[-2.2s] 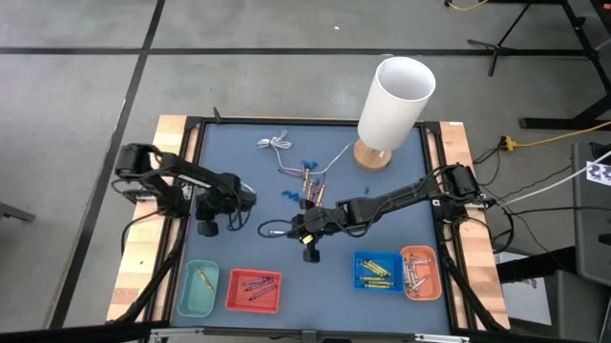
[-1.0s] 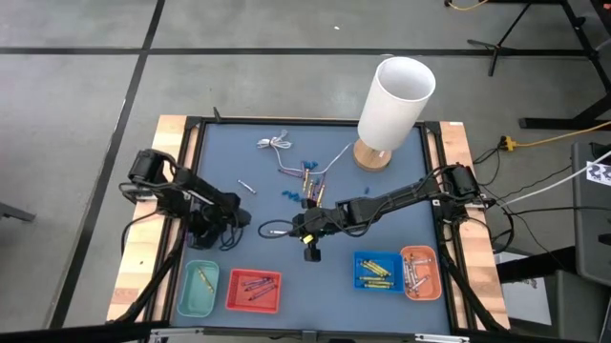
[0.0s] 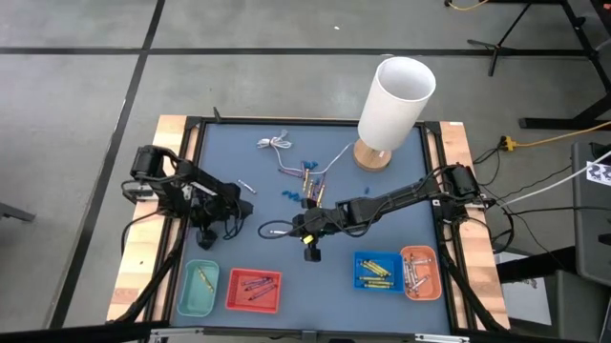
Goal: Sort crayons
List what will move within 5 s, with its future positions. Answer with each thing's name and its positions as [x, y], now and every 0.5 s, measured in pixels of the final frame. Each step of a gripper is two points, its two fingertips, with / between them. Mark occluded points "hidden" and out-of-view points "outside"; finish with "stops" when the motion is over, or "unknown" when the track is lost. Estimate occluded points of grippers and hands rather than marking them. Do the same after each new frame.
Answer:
black plastic cap: [205, 241] [207, 240] [205, 242] [201, 242] [201, 235] [201, 227] [201, 222] stops
robot's left gripper: [191, 223]/[191, 223] [202, 217]/[202, 217] [188, 232]/[188, 232] [185, 232]/[185, 232] [205, 196]/[205, 196] [210, 203]/[210, 203] [211, 207]/[211, 207] [205, 192]/[205, 192] [194, 183]/[194, 183] stops

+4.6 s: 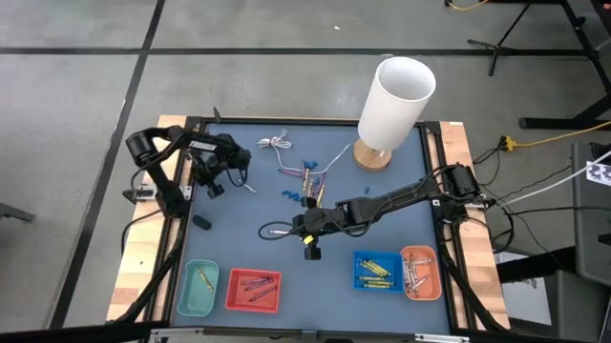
purple crayon: [194, 195] [194, 195] [194, 195] [201, 197] [212, 200] [225, 203] [232, 204] [231, 205] [230, 204] [230, 204] hidden
robot's left gripper: [193, 182]/[193, 182] [194, 183]/[194, 183] [196, 186]/[196, 186] [209, 185]/[209, 185] [206, 186]/[206, 186] [211, 196]/[214, 200] [226, 193]/[231, 197] [231, 195]/[237, 199] [227, 201]/[232, 203] [229, 203]/[231, 204] [235, 201]/[235, 201]
robot's right gripper: [291, 232]/[291, 232] [291, 232]/[291, 232] [291, 232]/[291, 232] [291, 232]/[291, 232] [291, 232]/[291, 232] [293, 232]/[293, 232] [306, 223]/[306, 223] [318, 220]/[318, 220] stops

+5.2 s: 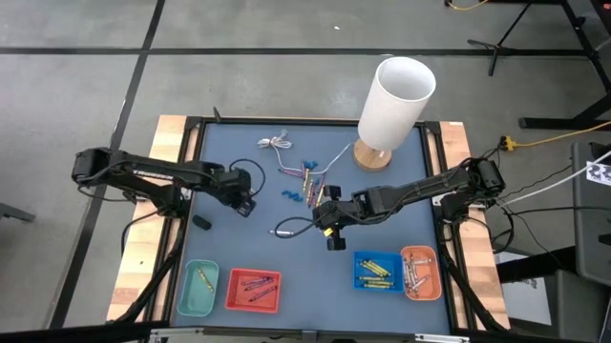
robot's left gripper: [243, 204]/[244, 204] [265, 242]/[265, 242] [246, 278]/[246, 278] [248, 287]/[248, 288] [248, 285]/[247, 288] [265, 265]/[266, 272] [284, 234]/[285, 240] [281, 231]/[281, 237] [284, 235]/[284, 235] [296, 235]/[296, 235] [307, 234]/[307, 235]
robot's right gripper: [317, 220]/[317, 220] [315, 220]/[315, 220] [313, 220]/[313, 220] [313, 220]/[313, 220] [313, 221]/[313, 220] [316, 222]/[316, 222] [323, 227]/[323, 227] [323, 227]/[323, 227] [322, 227]/[322, 227] [315, 227]/[315, 226] [314, 232]/[313, 223]

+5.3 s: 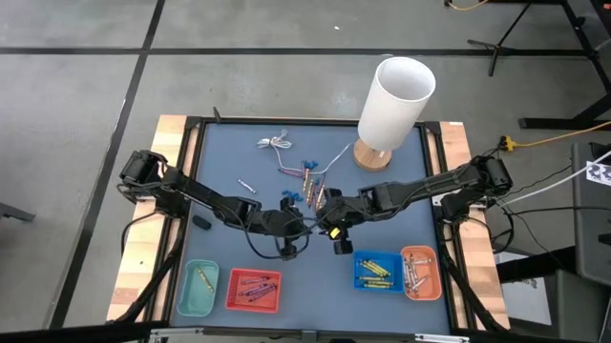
white crayon: [311, 229] [316, 228] [317, 228] [317, 228] [325, 226] hidden hidden hidden hidden hidden hidden
robot's left gripper: [312, 231]/[312, 232] [318, 229]/[318, 229] [320, 228]/[320, 229] [320, 228]/[320, 229] [320, 224]/[320, 233] [318, 224]/[319, 233] [318, 224]/[319, 233] [320, 211]/[321, 219] [302, 185]/[304, 192] [250, 179]/[249, 186] [247, 179]/[245, 186]
robot's right gripper: [320, 233]/[319, 224] [322, 233]/[321, 224] [322, 232]/[321, 225] [322, 229]/[322, 228] [343, 228]/[343, 227] [394, 245]/[394, 244] [421, 269]/[422, 267] [428, 279]/[429, 278] [426, 282]/[428, 272] [404, 267]/[404, 255] [385, 259]/[385, 248]

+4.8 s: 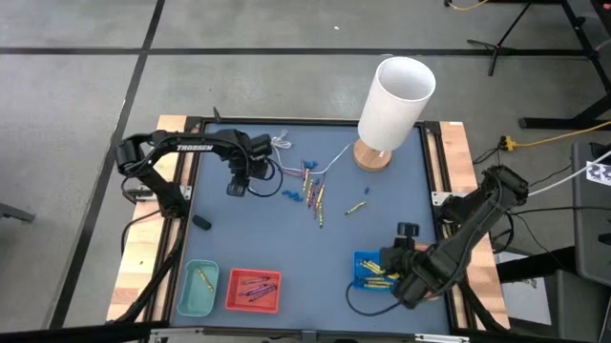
white crayon: hidden [247, 187] [247, 187] [247, 187] hidden hidden [336, 224] [338, 226] [338, 227] [342, 233] hidden
robot's left gripper: [248, 179]/[246, 185] [246, 182]/[243, 188] [245, 184]/[243, 188] [245, 188]/[244, 189] [262, 196]/[262, 197] [315, 206]/[315, 206] [338, 222]/[338, 222] [338, 224]/[338, 224] [338, 225]/[338, 226] [338, 223]/[335, 228] [335, 221]/[332, 229]
robot's right gripper: [391, 260]/[392, 249] [381, 259]/[382, 247] [380, 261]/[380, 249] [378, 261]/[378, 250] [370, 260]/[370, 249] [360, 242]/[362, 231] [352, 229]/[354, 218] [335, 237]/[335, 225] [334, 232]/[334, 230] [338, 237]/[338, 236] [386, 265]/[386, 264]

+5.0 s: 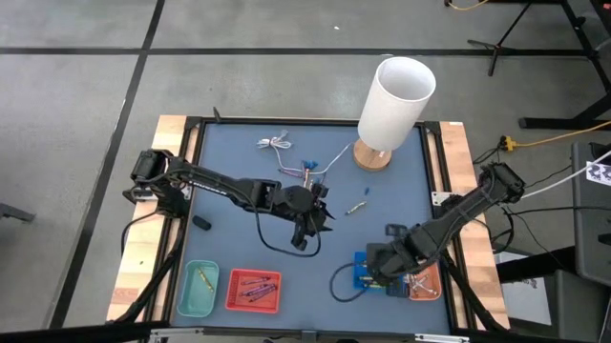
yellow crayon: hidden hidden hidden hidden hidden hidden [324, 219] [324, 221] [340, 233] [360, 249] [380, 264]
robot's left gripper: [335, 221]/[332, 229] [335, 219]/[331, 227] [331, 206]/[332, 214] [325, 210]/[328, 217] [321, 214]/[324, 219] [320, 218]/[323, 221] [317, 223]/[319, 226] [318, 224]/[318, 225] [330, 224]/[330, 224] [360, 242]/[360, 243] [373, 266]/[373, 266]
robot's right gripper: [386, 265]/[386, 264] [417, 278]/[417, 275] [416, 279]/[417, 268] [395, 254]/[396, 243] [389, 231]/[389, 220] [389, 219]/[390, 209] [382, 227]/[384, 216] [373, 212]/[376, 202] [371, 209]/[371, 199] [372, 193]/[373, 184] [371, 194]/[372, 184]

